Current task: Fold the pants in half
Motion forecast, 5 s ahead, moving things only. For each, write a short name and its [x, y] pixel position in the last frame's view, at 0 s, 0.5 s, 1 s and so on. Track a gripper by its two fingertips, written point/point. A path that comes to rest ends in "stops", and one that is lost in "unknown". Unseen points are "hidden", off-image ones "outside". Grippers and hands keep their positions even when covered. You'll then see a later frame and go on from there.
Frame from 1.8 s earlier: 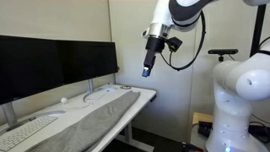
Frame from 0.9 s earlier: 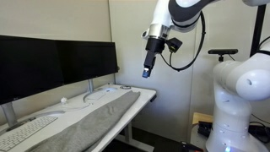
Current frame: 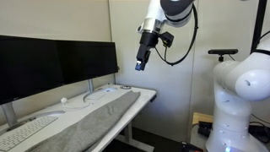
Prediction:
gripper: [142, 71]/[138, 71] [131, 64]/[124, 64] [133, 56]/[126, 56] [146, 52]/[141, 51] [148, 52]/[143, 52] [148, 52]/[143, 52] [150, 59]/[145, 60] [150, 63]/[146, 65] [148, 68]/[144, 70] [148, 68]/[143, 70] [143, 71]/[138, 73]

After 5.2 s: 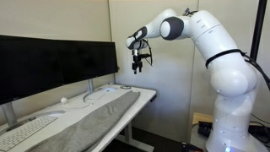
gripper: [140, 72]/[136, 74] [138, 74]/[133, 76] [142, 77]/[137, 78] [137, 83]/[132, 85] [136, 86]/[131, 88] [139, 85]/[134, 87] [142, 89]/[137, 91] [142, 91]/[137, 94] [142, 93]/[137, 95] stops

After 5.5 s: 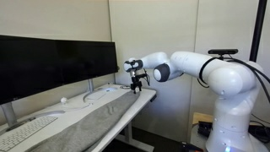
gripper: [141, 91]/[135, 94] [140, 92]/[135, 94] [140, 93]/[135, 95] [140, 94]/[135, 97] [138, 96]/[135, 97] [137, 96]/[136, 97] [136, 95]/[135, 96] [132, 91]/[131, 91] [126, 85]/[125, 85] [121, 79]/[119, 80] [115, 73]/[113, 74]

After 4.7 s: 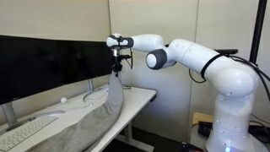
grey sweatpants: [88, 122] [87, 121] [86, 120] [86, 119] [84, 118] [82, 115] [81, 113] [82, 111] [83, 110] [83, 111] [79, 114]
gripper: [119, 76]/[117, 77] [111, 72]/[109, 72] [104, 70]/[102, 71] [98, 72]/[97, 73] [89, 72]/[87, 73] [78, 70]/[77, 71] [70, 69]/[68, 70] [77, 65]/[76, 66] [84, 63]/[83, 64] [83, 64]/[82, 65] [69, 71]/[67, 72]

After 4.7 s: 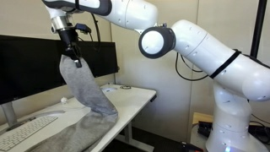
grey sweatpants: [83, 111] [76, 116] [69, 125] [65, 131] [68, 132] [71, 134] [73, 134] [75, 134] stops
gripper: [81, 66]/[80, 67] [59, 76]/[57, 77] [43, 100]/[41, 103] [41, 127]/[39, 130] [32, 147]/[29, 150] [31, 147]/outside [35, 140]/outside [36, 135]/[27, 150] [33, 130]/[23, 147] [22, 113]/[7, 130] [23, 98]/[1, 115]

